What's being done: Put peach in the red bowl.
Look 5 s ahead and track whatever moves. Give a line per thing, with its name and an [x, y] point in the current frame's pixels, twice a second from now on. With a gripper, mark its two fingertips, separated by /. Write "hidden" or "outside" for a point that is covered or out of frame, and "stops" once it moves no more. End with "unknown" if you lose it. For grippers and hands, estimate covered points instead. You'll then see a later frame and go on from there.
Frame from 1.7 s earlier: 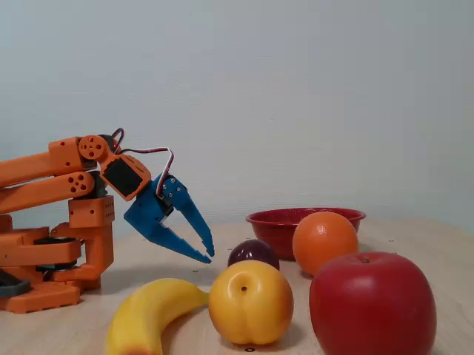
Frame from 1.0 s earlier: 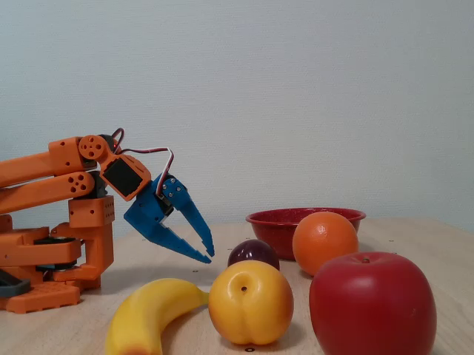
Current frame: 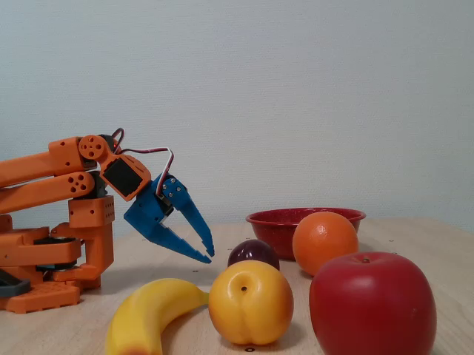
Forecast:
gripper: [201, 286]/[201, 286] [201, 286]/[201, 286] [201, 286]/[201, 286] [201, 286]/[201, 286] [201, 286]/[201, 286] [200, 278]/[200, 278] [192, 252]/[192, 252] [198, 223]/[198, 223] [218, 205]/[218, 205] [231, 209]/[231, 209] [234, 211]/[234, 211]

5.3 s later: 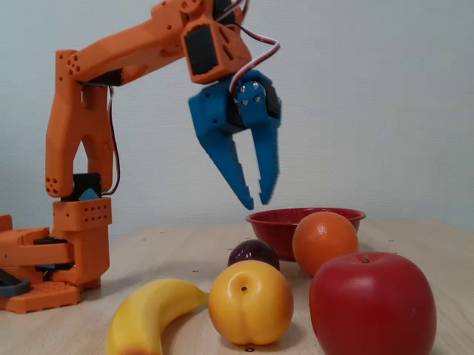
yellow peach: [251, 302] [251, 302] [251, 302] [251, 302] [251, 302] [251, 302] [251, 302] [251, 303] [248, 307] [245, 310] [248, 311]
gripper: [255, 208]/[259, 207] [263, 229]/[290, 229] [237, 228]/[308, 236] [211, 233]/[305, 234] [205, 251]/[299, 258] [201, 270]/[295, 283] [207, 282]/[303, 293] [204, 294]/[297, 304] [194, 303]/[288, 315] [199, 308]/[295, 319] [203, 310]/[298, 320]

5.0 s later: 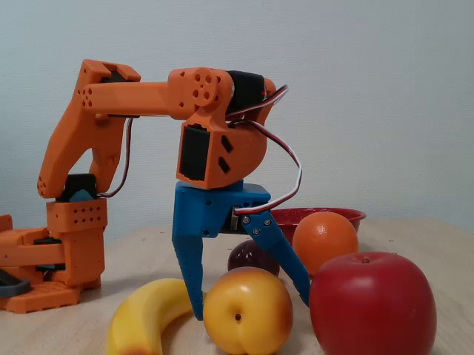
yellow peach: [248, 311] [253, 311] [252, 315] [251, 318] [252, 319] [254, 323] [255, 327] [261, 331] [269, 333] [261, 330] [241, 325]
gripper: [203, 310]/[298, 320] [206, 313]/[302, 321] [193, 322]/[290, 321] [195, 334]/[292, 328] [194, 343]/[283, 325] outside/[289, 332] outside/[302, 348] outside/[309, 353] outside outside outside/[277, 343]

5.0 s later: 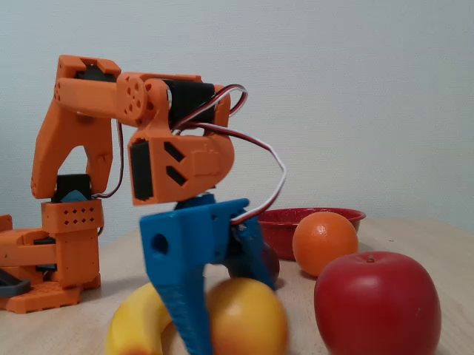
yellow peach: [241, 325] [230, 251] [242, 188] [281, 152] [303, 121] [296, 112] [295, 140] [297, 193] [298, 227] stops
gripper: outside/[277, 343] [193, 287]/[264, 269] [208, 221]/[273, 211] [264, 180]/[321, 167] [289, 148]/[331, 130] [280, 139]/[318, 116] [293, 152]/[327, 125] [285, 220]/[319, 198] [292, 251]/[319, 227] [292, 250]/[317, 227] [299, 231]/[324, 204]

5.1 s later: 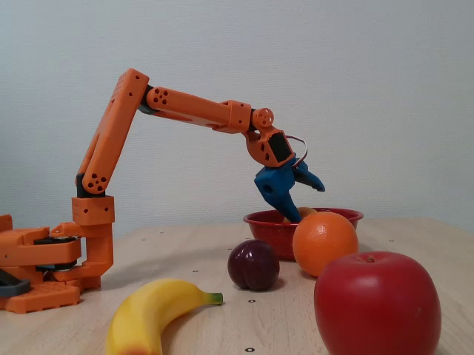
gripper: [302, 225]/[326, 198] [330, 197]/[349, 167] [340, 140]/[340, 140] [310, 121]/[310, 121] [250, 119]/[250, 119] [207, 153]/[207, 153] [220, 245]/[220, 245] [219, 272]/[219, 272] stops

